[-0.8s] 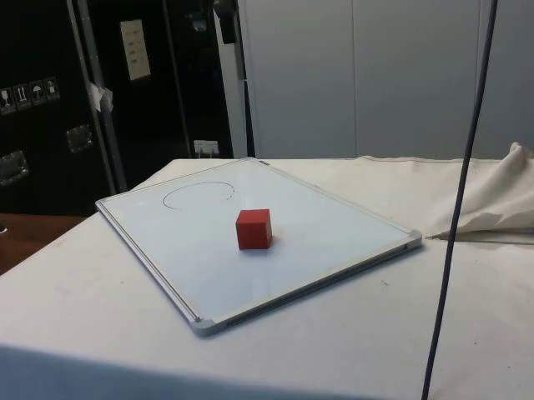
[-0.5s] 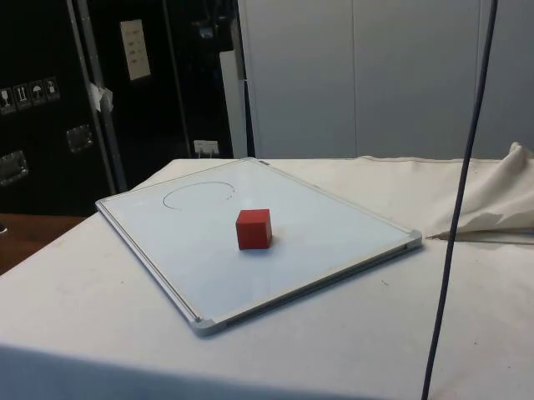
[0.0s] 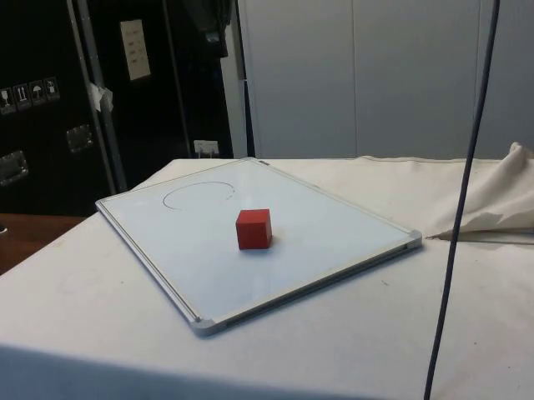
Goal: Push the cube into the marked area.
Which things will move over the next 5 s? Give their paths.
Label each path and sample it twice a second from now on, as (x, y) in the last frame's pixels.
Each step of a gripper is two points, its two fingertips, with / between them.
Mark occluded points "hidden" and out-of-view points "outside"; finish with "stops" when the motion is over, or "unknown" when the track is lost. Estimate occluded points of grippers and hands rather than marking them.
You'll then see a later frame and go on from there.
black robot gripper: (220, 57)/(221, 54) (223, 88)/(224, 85) (226, 120)/(226, 116) (233, 152)/(233, 149) (246, 175)/(247, 172) (262, 205)/(264, 202) (274, 234)/(276, 231) (270, 241)/(273, 238) (265, 237)/(269, 235) stops

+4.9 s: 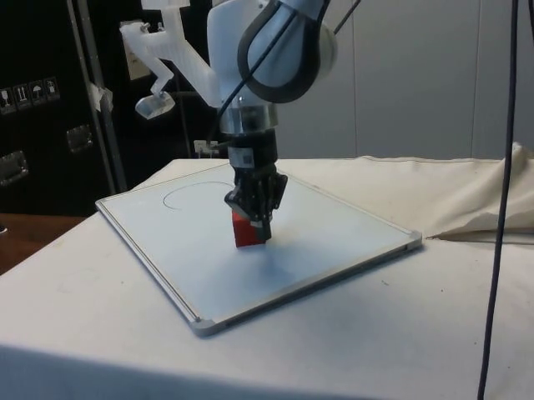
red cube: (249, 227) (241, 224) (237, 221) (236, 218) (236, 215) (231, 208) (221, 202) (219, 197) (216, 191) (213, 187) (209, 184)
black robot gripper: (262, 239)/(266, 237) (255, 236)/(259, 234) (249, 232)/(253, 230) (244, 227)/(248, 225) (239, 222)/(243, 220) (236, 215)/(240, 213) (222, 207)/(226, 205) (220, 197)/(224, 195) (218, 187)/(222, 186) (212, 177)/(216, 176) (204, 167)/(208, 166)

